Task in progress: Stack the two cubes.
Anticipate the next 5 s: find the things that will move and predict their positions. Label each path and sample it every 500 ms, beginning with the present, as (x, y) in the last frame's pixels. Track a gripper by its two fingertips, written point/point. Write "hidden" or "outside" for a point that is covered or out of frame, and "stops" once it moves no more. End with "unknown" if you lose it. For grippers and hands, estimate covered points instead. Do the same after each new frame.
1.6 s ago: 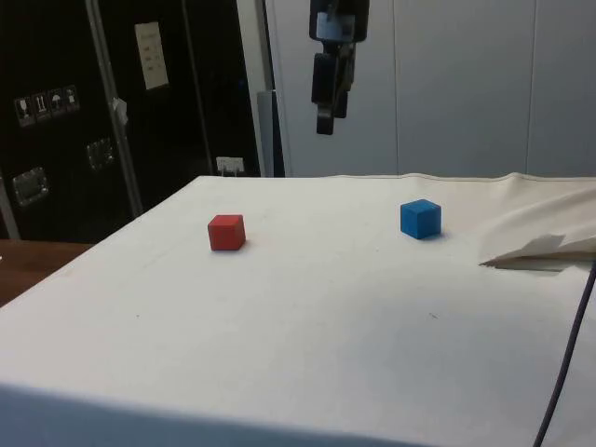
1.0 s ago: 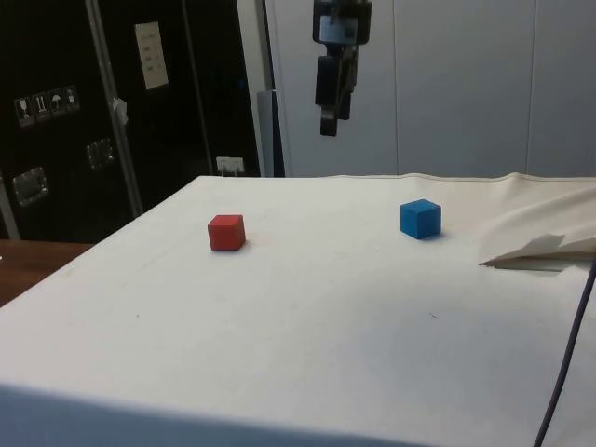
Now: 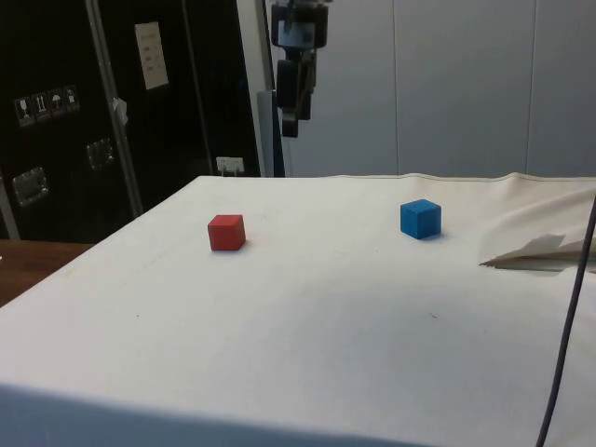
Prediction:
black robot gripper: (290, 135)/(304, 118) (267, 137)/(281, 120) (245, 141)/(259, 123) (223, 145)/(238, 128) (207, 148)/(224, 130) (194, 151)/(212, 133) (187, 161)/(207, 144) (189, 170)/(210, 153) (194, 179)/(215, 162) (198, 193)/(219, 177) (203, 208)/(222, 191)

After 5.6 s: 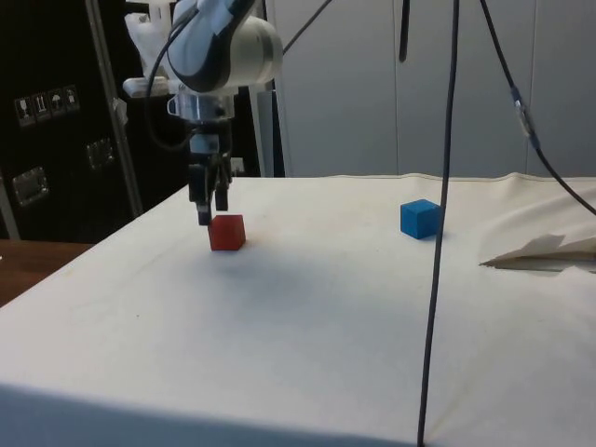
red cube: (226, 233) (229, 232) (229, 231) (228, 233) (228, 233) (228, 233) (228, 233) (228, 233) (228, 232) (228, 226) (227, 198)
black robot gripper: (205, 223)/(222, 209) (210, 229)/(225, 215) (212, 224)/(227, 209) (210, 216)/(226, 202) (218, 225)/(232, 208) (220, 228)/(235, 212) (219, 234)/(236, 218) (218, 240)/(235, 223) (221, 239)/(234, 224) (223, 234)/(233, 220) (221, 205)/(232, 192)

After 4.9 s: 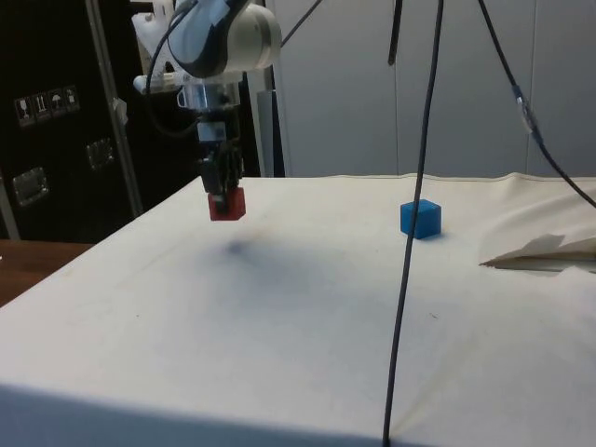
red cube: (227, 204) (227, 182) (230, 167) (242, 159) (257, 165) (271, 167) (288, 158) (311, 150) (337, 146) (363, 145) (387, 148)
black robot gripper: (222, 210)/(232, 197) (222, 190)/(232, 177) (225, 175)/(235, 162) (238, 167)/(248, 154) (254, 172)/(262, 159) (269, 175)/(276, 162) (287, 167)/(293, 154) (310, 158)/(314, 145) (336, 154)/(339, 141) (363, 154)/(364, 141) (388, 157)/(387, 144)

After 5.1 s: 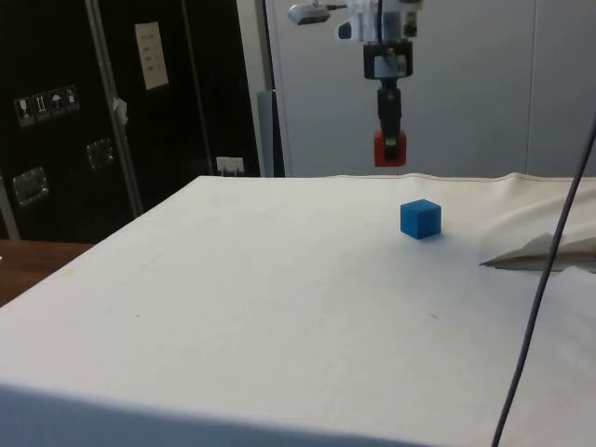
red cube: (390, 149) (410, 154) (422, 164) (424, 175) (423, 182) (421, 188) stops
black robot gripper: (391, 157)/(390, 144) (412, 163)/(409, 149) (424, 173)/(421, 159) (427, 184)/(423, 170) (426, 189)/(422, 175) (424, 194)/(420, 179) (412, 185)/(410, 169) (397, 170)/(397, 153) (373, 164)/(375, 147) (350, 164)/(353, 147) (328, 167)/(332, 148)

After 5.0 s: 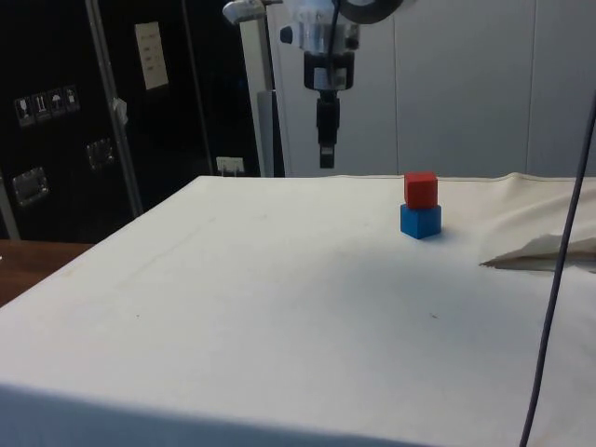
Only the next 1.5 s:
black robot gripper: (327, 167)/(331, 148) (306, 167)/(311, 148) (291, 169)/(299, 150) (279, 170)/(292, 151)

